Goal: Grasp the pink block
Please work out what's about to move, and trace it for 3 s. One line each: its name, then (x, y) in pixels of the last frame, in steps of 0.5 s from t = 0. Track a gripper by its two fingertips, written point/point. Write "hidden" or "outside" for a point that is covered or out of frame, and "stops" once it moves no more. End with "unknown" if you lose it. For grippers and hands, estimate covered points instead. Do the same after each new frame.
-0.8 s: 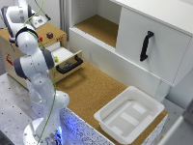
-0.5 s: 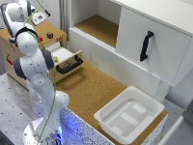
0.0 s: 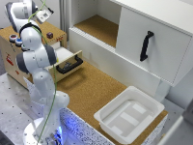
gripper: (34, 25)/(27, 31) (40, 29)/(32, 34) (43, 31)/(35, 35) (45, 33)/(37, 37) (43, 34)/(37, 37) (39, 35)/(36, 36) (40, 30)/(37, 32)

